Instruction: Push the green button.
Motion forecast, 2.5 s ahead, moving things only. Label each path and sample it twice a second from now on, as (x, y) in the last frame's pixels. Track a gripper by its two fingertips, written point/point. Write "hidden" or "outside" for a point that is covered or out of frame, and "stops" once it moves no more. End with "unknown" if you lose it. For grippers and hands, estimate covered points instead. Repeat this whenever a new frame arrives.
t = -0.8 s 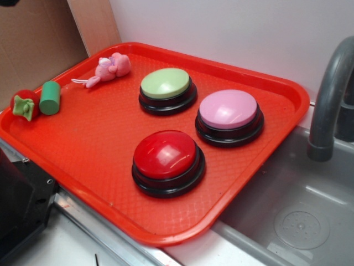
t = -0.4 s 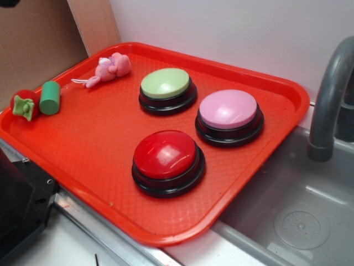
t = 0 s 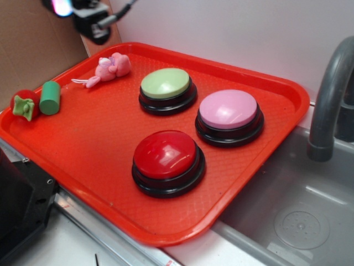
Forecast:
robot's right gripper: (63, 16)/(93, 34) (129, 40)/(156, 57) (149, 69)/(171, 83) (152, 74)/(173, 90) (140, 68)/(162, 86) (135, 56)/(158, 73)

